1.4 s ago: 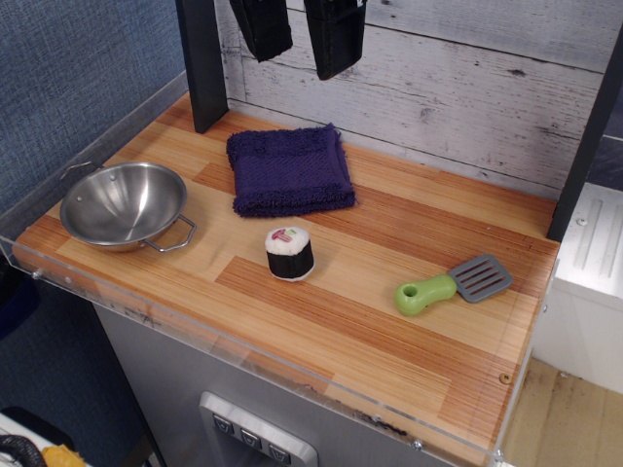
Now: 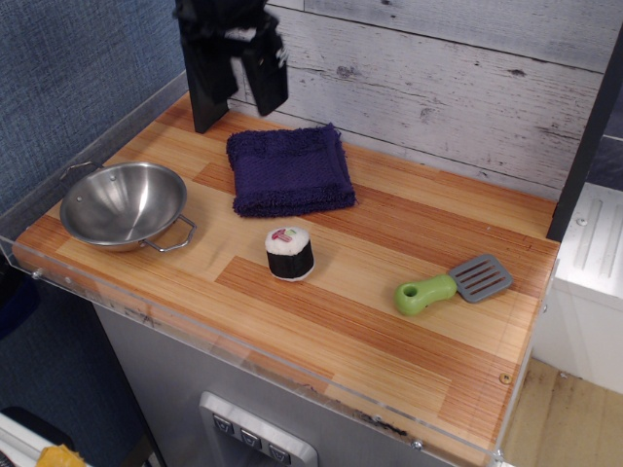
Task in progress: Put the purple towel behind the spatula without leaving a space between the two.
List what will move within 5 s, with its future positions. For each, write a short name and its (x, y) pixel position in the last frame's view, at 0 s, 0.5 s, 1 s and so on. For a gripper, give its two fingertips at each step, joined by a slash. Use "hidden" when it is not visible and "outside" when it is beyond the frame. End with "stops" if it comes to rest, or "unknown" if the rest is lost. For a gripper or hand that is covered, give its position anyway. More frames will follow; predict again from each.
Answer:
purple towel: (290, 171) (290, 171) (290, 171) (283, 170) (281, 169) (331, 183) (391, 207) (433, 228) (442, 235) stops
green and gray spatula: (456, 285) (456, 285) (456, 285) (456, 285) (456, 285) (456, 285) (457, 288) (459, 300) (459, 306) stops
black robot gripper: (223, 99)/(271, 112) (246, 124)/(293, 137) (259, 148)/(305, 162) (249, 151)/(293, 171) (249, 152)/(289, 178) (298, 162)/(340, 191) (359, 182)/(401, 216) (401, 199)/(442, 236) (417, 196)/(461, 232) (435, 152)/(486, 188) (445, 99)/(505, 133)

